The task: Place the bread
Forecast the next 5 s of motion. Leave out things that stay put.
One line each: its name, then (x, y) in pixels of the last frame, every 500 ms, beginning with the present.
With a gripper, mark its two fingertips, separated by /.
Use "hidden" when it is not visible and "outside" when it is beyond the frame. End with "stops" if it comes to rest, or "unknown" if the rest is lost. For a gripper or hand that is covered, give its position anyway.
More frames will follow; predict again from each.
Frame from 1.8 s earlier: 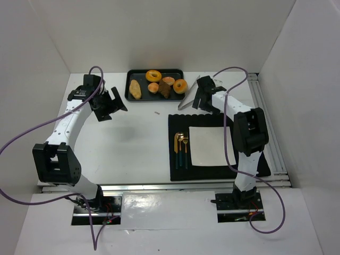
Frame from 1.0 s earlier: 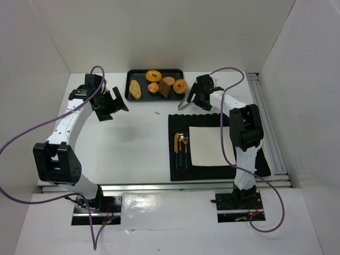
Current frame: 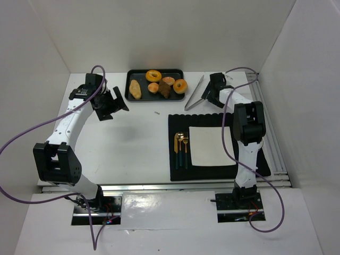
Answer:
metal tongs: (199, 95) (199, 95) (198, 94) (203, 94) (205, 96) (204, 85) (197, 86) (192, 92) (190, 93) (194, 90) (208, 119)
orange bagel: (180, 86) (180, 86) (180, 86) (180, 86) (180, 86) (180, 86) (180, 86) (180, 86) (180, 86) (183, 83) (194, 109)
robot's left gripper: (113, 117)/(128, 109) (113, 117)/(128, 109) (113, 117)/(128, 110) (113, 119)/(128, 112) (113, 120)/(128, 113) (106, 118)/(121, 110) (98, 114)/(113, 105) stops
robot's right gripper: (206, 99)/(217, 105) (190, 98)/(203, 106) (188, 94)/(201, 100) (196, 96)/(209, 102) (202, 98)/(207, 100) (204, 82)/(207, 84) (190, 89)/(195, 90) (189, 93)/(197, 94) (188, 94)/(196, 96) (191, 92)/(195, 93) (212, 115)/(217, 116)

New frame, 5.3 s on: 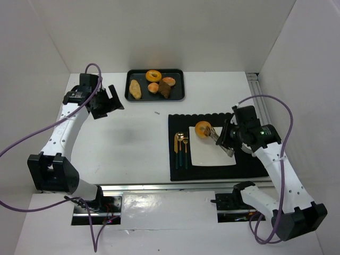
metal tongs: (219, 141) (216, 133) (195, 91) (177, 88) (174, 91) (171, 94) (171, 97) (172, 99) (175, 92) (172, 90) (173, 93)
orange bagel: (203, 130) (205, 138) stops
robot's right gripper: (217, 143)/(222, 144) (218, 133)/(229, 136) (189, 91)/(198, 92) (173, 88)/(181, 89) (172, 94)/(180, 95) (168, 97)/(176, 98) (170, 104)/(179, 105) (170, 102)/(179, 103) (174, 93)/(183, 95) (171, 93)/(180, 94) (173, 95)/(181, 97)

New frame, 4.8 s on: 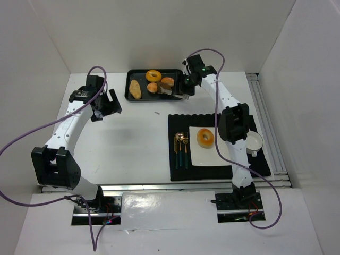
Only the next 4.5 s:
metal tongs: (173, 93) (174, 93) (196, 97) (220, 129) (226, 150) (216, 114) (210, 96) (205, 94) stops
dark brown croissant: (164, 89) (165, 88) (188, 85) (214, 118) (222, 143) stops
robot's left gripper: (102, 118)/(119, 112) (102, 119)/(119, 112) (104, 118)/(120, 111) (107, 116)/(123, 110) (107, 118)/(123, 111) (107, 117)/(124, 110) (109, 116)/(125, 109) (109, 115)/(125, 108) (110, 108)/(126, 102) (114, 104)/(130, 98)
robot's right gripper: (172, 95)/(181, 97) (174, 96)/(180, 96) (195, 97)/(201, 98) (227, 145)/(235, 148) (223, 151)/(236, 157) (219, 118)/(232, 123) (205, 99)/(216, 102) (201, 89)/(215, 94) (233, 95)/(249, 103) (234, 105)/(250, 114)

